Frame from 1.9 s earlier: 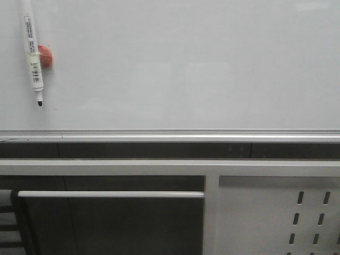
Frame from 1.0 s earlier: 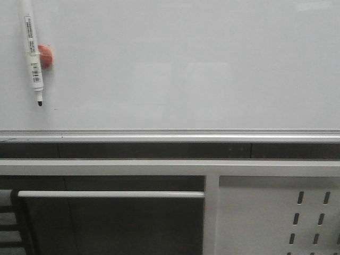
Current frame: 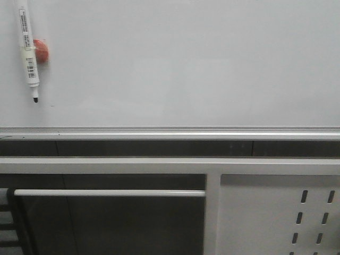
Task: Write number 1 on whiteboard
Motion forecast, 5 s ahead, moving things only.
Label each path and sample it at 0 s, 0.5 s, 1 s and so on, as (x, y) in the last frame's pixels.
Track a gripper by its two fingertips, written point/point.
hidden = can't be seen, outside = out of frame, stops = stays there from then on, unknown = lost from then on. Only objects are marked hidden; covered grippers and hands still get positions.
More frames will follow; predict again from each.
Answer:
white marker with red magnet: (29, 43) (30, 43) (31, 43) (31, 43) (31, 43) (31, 43) (30, 43) (32, 43) (47, 40) (69, 36) (84, 25)
robot's left gripper: outside outside outside (5, 43)/(28, 46) (13, 58)/(37, 64) (18, 84)/(43, 86) (42, 71)/(66, 73) (38, 70)/(58, 70) (52, 66)/(59, 66) (70, 73)/(74, 78) (123, 59)/(125, 67)

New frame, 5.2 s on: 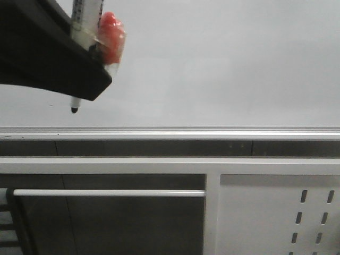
white marker with red magnet: (87, 17) (79, 36) (73, 39) (67, 27) (69, 28) (73, 28) (72, 5) (176, 0) hidden hidden hidden
robot's left gripper: (119, 67)/(121, 75) (107, 88)/(108, 97) (100, 93)/(100, 103) (97, 83)/(97, 92) (97, 81)/(97, 91) (88, 84)/(89, 94) outside stops

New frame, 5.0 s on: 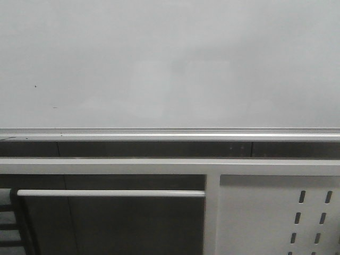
white marker with red magnet: hidden hidden (226, 0) (217, 0) (207, 0) (197, 0) (203, 3) (214, 6) (210, 24) (211, 48) (212, 72)
robot's right gripper: outside outside outside outside outside outside (253, 2)/outside (266, 8)/outside (258, 18)/(266, 10) (257, 44)/(264, 36) (245, 84)/(252, 77)

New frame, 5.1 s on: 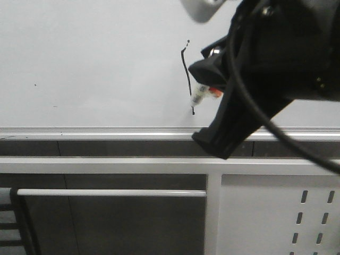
white marker with red magnet: (212, 76) (169, 30) (127, 0) hidden hidden hidden hidden hidden hidden (0, 0) (45, 8)
robot's left gripper: outside outside outside outside outside outside outside outside outside outside (52, 50)/(60, 51)
robot's right gripper: (245, 74)/(252, 67) outside outside outside outside stops

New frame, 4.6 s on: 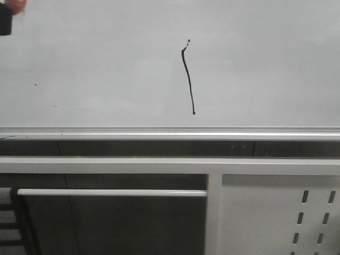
white marker with red magnet: (0, 0) (57, 10) (105, 23) (110, 35) (107, 38) (108, 46) (112, 56) (115, 65) (115, 42) (110, 44) (108, 50)
robot's left gripper: (4, 25)/(10, 24) (61, 42)/(69, 42) (113, 57)/(121, 56) (116, 62)/(124, 61) (115, 68)/(122, 67) (121, 69)/(127, 67) (120, 87)/(127, 86) (131, 97)/(137, 95) (132, 65)/(139, 64) (128, 72)/(134, 71) (120, 80)/(127, 79)

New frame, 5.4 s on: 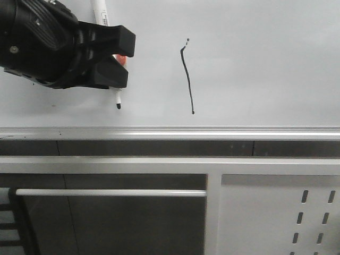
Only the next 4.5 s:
robot's left gripper: (122, 81)/(128, 80) (122, 81)/(128, 80) (117, 81)/(133, 79) (106, 73)/(136, 68) outside outside stops

